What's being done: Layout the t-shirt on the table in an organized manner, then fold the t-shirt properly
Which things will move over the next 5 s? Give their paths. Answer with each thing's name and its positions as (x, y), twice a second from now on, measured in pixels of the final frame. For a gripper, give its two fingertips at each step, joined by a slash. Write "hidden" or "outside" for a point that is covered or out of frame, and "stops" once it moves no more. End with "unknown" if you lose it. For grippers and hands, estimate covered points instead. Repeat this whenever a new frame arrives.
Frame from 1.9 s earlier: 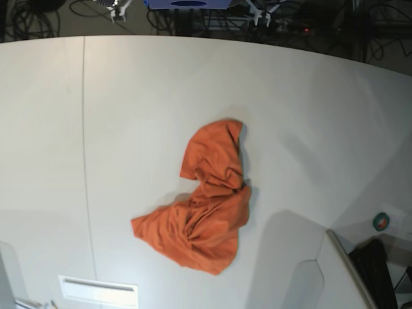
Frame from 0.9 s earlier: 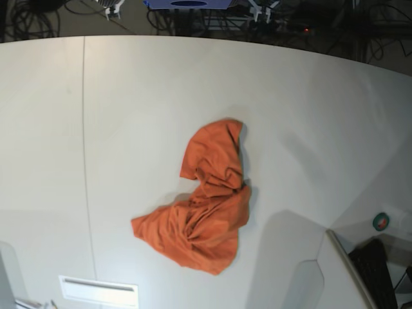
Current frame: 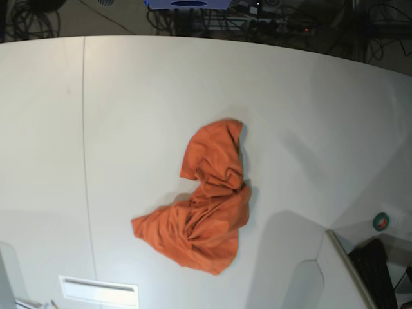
robot's left gripper: outside outside (336, 59)/(336, 59) (381, 89)/(374, 94) (358, 106)/(350, 109) (289, 189)/(279, 188) (244, 220)/(224, 209) (228, 208)/(209, 195) (222, 221)/(202, 206) (225, 207)/(211, 198) (226, 242)/(225, 241)
robot's right gripper: outside outside (122, 89)/(122, 89) (228, 178)/(198, 190) (214, 156)/(187, 169) (159, 150)/(132, 160) (143, 147)/(116, 154) (143, 147)/(116, 154) (142, 153)/(115, 160) (155, 154)/(127, 160) (154, 146)/(126, 152)

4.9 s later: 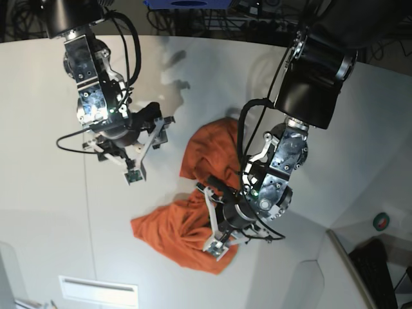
orange t-shirt: (203, 206) (217, 205) (231, 204) (239, 203) (239, 203) (230, 196) (213, 193) (188, 225) (164, 257) (171, 201) (174, 188)
robot's left gripper: (218, 228)/(217, 227) (299, 271)/(297, 271) (344, 245)/(343, 245) (341, 238)/(340, 238) (342, 240)/(340, 239) (340, 228)/(338, 227) (307, 242)/(306, 242) outside (254, 234)/(253, 233) (281, 150)/(280, 149) (302, 123)/(285, 116)
robot's right gripper: (155, 149)/(127, 155) (167, 138)/(139, 146) (211, 162)/(184, 171) (217, 181)/(192, 184) (212, 178)/(199, 180) (203, 173)/(202, 173) (115, 222)/(114, 222) outside (72, 233)/(71, 233) (88, 131)/(87, 131) (103, 101)/(93, 103)

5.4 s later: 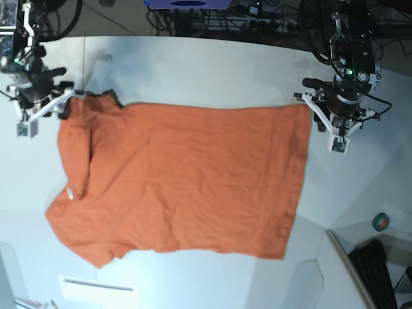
orange t-shirt: (175, 179) (174, 177) (172, 175) (172, 172) (172, 170) (173, 169) (173, 169) (173, 169) (173, 169) (173, 169) (176, 168)
robot's left gripper: (329, 130)/(320, 128) (299, 159)/(299, 159) (299, 143)/(299, 143) (302, 141)/(302, 141) (338, 139)/(338, 139) (362, 102)/(356, 105) (336, 87)/(317, 95) (312, 98)/(294, 105) (298, 96)/(297, 96) (299, 96)/(298, 96) (304, 95)/(303, 96)
robot's right gripper: (67, 121)/(52, 119) (58, 127)/(58, 127) (55, 116)/(55, 115) (56, 91)/(55, 91) (48, 102)/(47, 102) (80, 105)/(63, 101) (60, 100)/(43, 96) (60, 96)/(43, 92) (54, 105)/(39, 96) (57, 101)/(42, 91) (71, 103)/(61, 98)

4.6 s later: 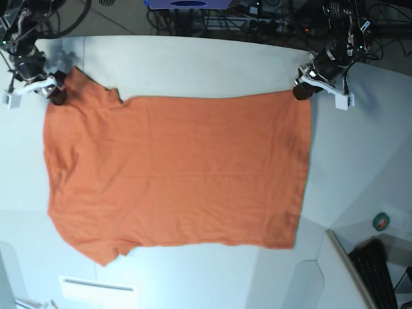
orange t-shirt: (173, 169) (176, 167) (174, 159) (172, 150) (171, 157) (171, 169) (171, 173) stops
robot's left gripper: (299, 96)/(299, 96) (304, 95)/(303, 96) (306, 95)/(305, 95) (311, 91)/(310, 91) (313, 130)/(312, 130) (313, 146)/(312, 146) (312, 160)/(311, 160) (311, 171)/(310, 171) (306, 166)/(305, 166) (299, 173)/(298, 173) (310, 172)/(292, 181)
robot's right gripper: (58, 103)/(44, 92) (71, 101)/(62, 96) (68, 83)/(67, 82) (65, 78)/(64, 78) (55, 114)/(55, 114) (59, 143)/(59, 143) (59, 151)/(58, 151) (63, 157)/(63, 156) (61, 161)/(61, 160) (62, 159)/(60, 158) (62, 161)/(55, 157)

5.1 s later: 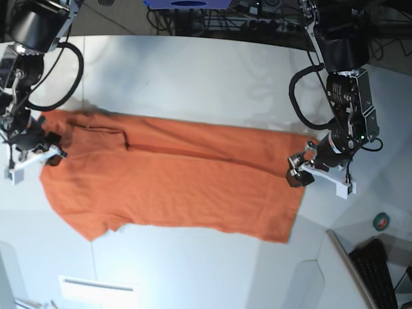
orange t-shirt: (171, 175) (171, 175) (171, 175) (171, 175) (174, 174) (176, 173) (176, 173) (179, 169) (182, 144) (185, 122) (187, 116)
robot's left gripper: (315, 172)/(292, 183) (341, 130)/(323, 148) (336, 125)/(322, 145) (320, 138)/(306, 157) (317, 141)/(317, 142) (317, 139)/(316, 139) (317, 139)/(316, 139) (320, 129)/(320, 130) (336, 100)/(335, 101) (340, 87)/(340, 88) (343, 76)/(343, 76)
robot's right gripper: (56, 165)/(49, 161) (38, 141)/(31, 135) (48, 112)/(42, 97) (58, 108)/(56, 93) (53, 128)/(53, 109) (54, 121)/(55, 109) (59, 130)/(60, 118) (63, 115)/(63, 114) (56, 83)/(56, 82) (57, 75)/(57, 74) (59, 71)/(59, 70)

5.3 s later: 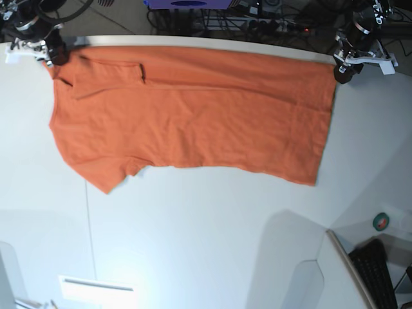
robot's left gripper: (347, 71)/(341, 81) (367, 64)/(357, 83) (393, 79)/(386, 92) (338, 141)/(338, 141) (362, 123)/(362, 123) (378, 111)/(378, 111) (379, 109)/(379, 109) (377, 113)/(377, 113) (365, 152)/(342, 163) (336, 175)/(312, 182) (321, 185)/(296, 192)
robot's right gripper: (58, 64)/(57, 58) (52, 59)/(51, 50) (24, 72)/(22, 63) (66, 166)/(66, 166) (94, 215)/(65, 208) (131, 202)/(101, 200) (114, 198)/(87, 197) (104, 196)/(103, 196) (118, 187)/(117, 187) (123, 186)/(122, 186) (123, 187)/(122, 187)

